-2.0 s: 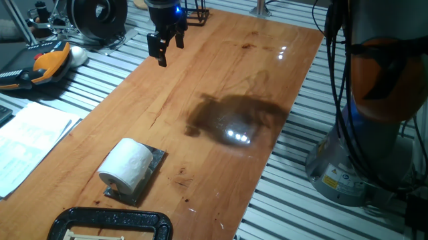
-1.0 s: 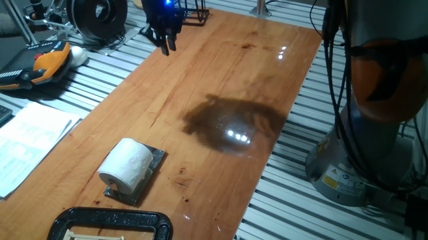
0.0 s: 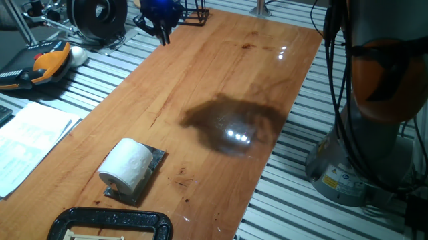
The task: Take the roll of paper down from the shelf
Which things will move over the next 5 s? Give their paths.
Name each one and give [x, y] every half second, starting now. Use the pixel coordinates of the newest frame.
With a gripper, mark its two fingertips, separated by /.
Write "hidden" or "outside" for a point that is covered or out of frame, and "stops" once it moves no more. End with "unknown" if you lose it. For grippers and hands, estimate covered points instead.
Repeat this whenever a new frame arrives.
gripper: [165, 44]/[168, 43] [160, 40]/[163, 38] [158, 37]/[161, 36] [159, 37]/[159, 37] [159, 37]/[159, 37] [159, 37]/[159, 37] [159, 37]/[159, 37] [156, 45]/[159, 44] [153, 68]/[156, 67] [153, 86]/[157, 85] [153, 93]/[163, 92]

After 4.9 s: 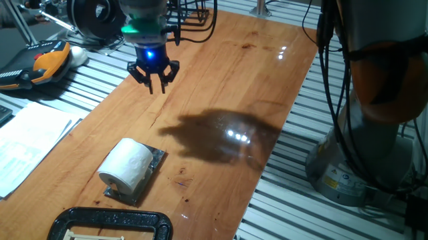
gripper: [152, 92]/[162, 92] [154, 93]/[164, 93] [154, 93]/[164, 93] [153, 93]/[165, 94] [151, 92]/[167, 94] [150, 104]/[167, 107] [147, 119]/[164, 125] [143, 125]/[165, 134] stops

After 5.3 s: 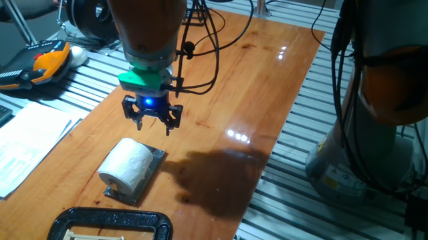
gripper: [141, 129]/[166, 134] [142, 128]/[166, 135] [135, 134]/[159, 142] [119, 143]/[142, 155] [108, 150]/[130, 163] [104, 150]/[132, 165] [104, 151]/[132, 166] [105, 153]/[133, 167] [107, 156]/[136, 171] [109, 160]/[134, 172] [111, 163]/[133, 172]

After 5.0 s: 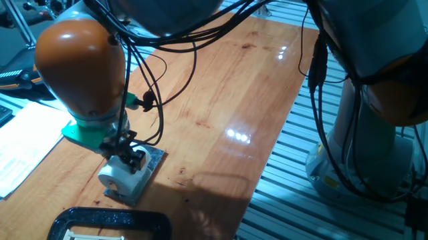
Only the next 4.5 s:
white paper roll: [124, 167] [125, 164] [126, 159] [131, 150] [136, 141] [141, 133] [147, 127] [150, 122] [153, 119] [156, 118]
gripper: [111, 162]/[133, 172] [112, 161]/[131, 168] [114, 155]/[132, 161] [121, 148]/[138, 153] [125, 136]/[142, 141] [131, 127]/[149, 132] [136, 121]/[154, 124] [141, 116]/[159, 118] [142, 114]/[160, 113] [144, 114]/[162, 111]

